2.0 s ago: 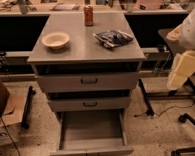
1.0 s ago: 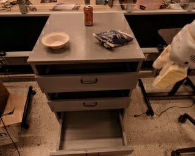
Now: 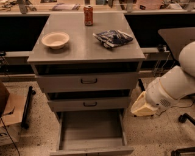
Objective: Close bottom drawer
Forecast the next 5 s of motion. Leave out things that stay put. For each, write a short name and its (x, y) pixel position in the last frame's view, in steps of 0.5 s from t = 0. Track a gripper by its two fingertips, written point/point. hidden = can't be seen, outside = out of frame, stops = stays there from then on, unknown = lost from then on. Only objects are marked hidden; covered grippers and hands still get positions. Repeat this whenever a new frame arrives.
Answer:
robot gripper with yellow fingers: (133, 114)/(131, 110) (130, 120)/(129, 117) (126, 130)/(125, 128) (121, 143)/(119, 140) (115, 155)/(113, 153) (113, 155)/(111, 154) (109, 155)/(108, 155) (107, 155)/(106, 155) stops

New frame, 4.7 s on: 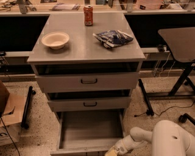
grey drawer with black handle: (92, 133) (92, 133) (92, 133) (92, 133) (92, 133) (92, 132) (92, 131) (92, 129) (91, 128) (91, 127) (91, 126)
robot gripper with yellow fingers: (106, 155)/(105, 155) (106, 155)/(105, 155) (107, 155)/(105, 155) (107, 155)/(105, 155) (105, 155)/(104, 155) (104, 155)/(103, 155) (103, 155)/(102, 155) (102, 155)/(101, 155) (101, 155)/(100, 153) (100, 154)/(99, 151) (98, 151)/(97, 148)

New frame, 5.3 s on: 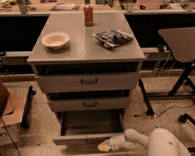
grey drawer with black handle: (91, 125) (91, 123) (91, 121) (91, 121) (91, 120) (91, 119) (91, 118) (91, 117) stops
robot gripper with yellow fingers: (98, 149)/(97, 147) (99, 145)/(98, 143) (99, 141)/(98, 138) (99, 140)/(98, 138) (98, 138)/(97, 136) (99, 136)/(98, 133) (98, 133)/(97, 131) (98, 132)/(97, 129) (94, 132)/(93, 129) stops

